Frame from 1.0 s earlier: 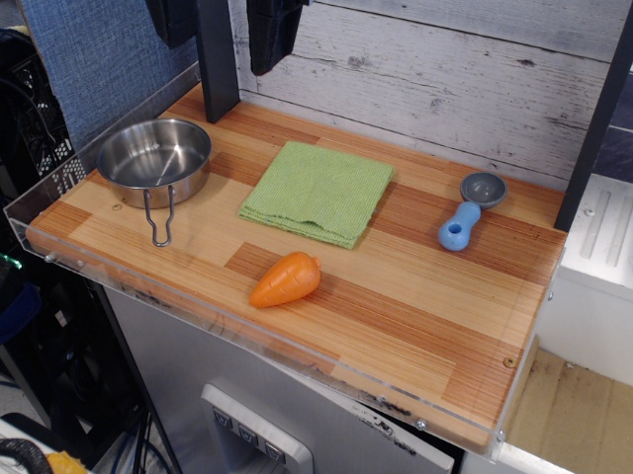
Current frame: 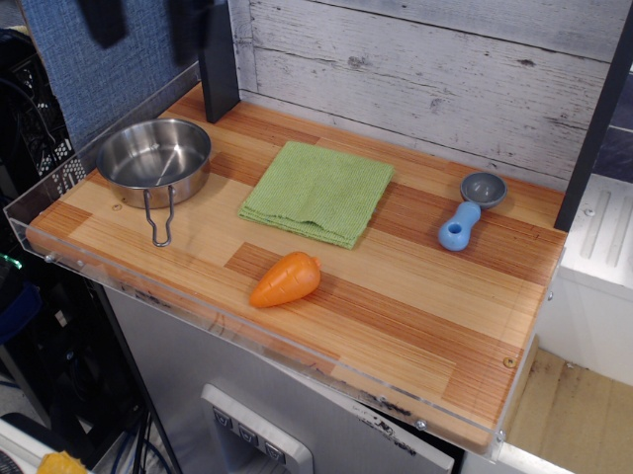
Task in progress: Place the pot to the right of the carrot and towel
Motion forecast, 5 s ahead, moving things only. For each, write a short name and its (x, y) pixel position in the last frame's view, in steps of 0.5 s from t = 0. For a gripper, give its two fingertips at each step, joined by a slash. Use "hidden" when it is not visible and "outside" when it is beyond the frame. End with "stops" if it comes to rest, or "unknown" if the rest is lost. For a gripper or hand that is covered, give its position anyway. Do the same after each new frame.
steel pot with wire handle: (155, 166) (155, 166) (155, 166) (180, 169) (192, 170) (192, 170) (192, 170) (190, 170) (188, 171) (147, 159) (108, 107)
green folded towel: (318, 193) (318, 193) (318, 193) (318, 193) (318, 193) (318, 193) (318, 193) (311, 192) (305, 192) (291, 192) (291, 192)
black robot gripper: (108, 44)/(185, 64) (107, 90)/(175, 108) (137, 143)/(197, 165) (131, 146)/(192, 166) (108, 120)/(175, 138) (120, 120)/(184, 139) (194, 150)/(251, 174) (202, 171)/(243, 189) (211, 192)/(235, 203) (187, 168)/(201, 174) (156, 112)/(172, 118)

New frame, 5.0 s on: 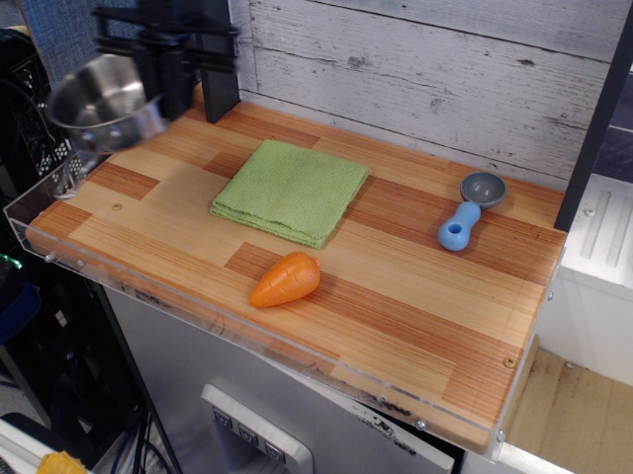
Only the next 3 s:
steel pot with wire handle: (108, 107) (238, 159) (318, 197) (401, 228) (408, 278) (394, 269) (391, 268)
black robot gripper: (156, 112)/(172, 118) (287, 182)/(302, 189) (359, 231)/(374, 240) (434, 271)/(447, 282) (428, 325)/(442, 338) (398, 306)/(422, 333) (371, 199)/(427, 241)

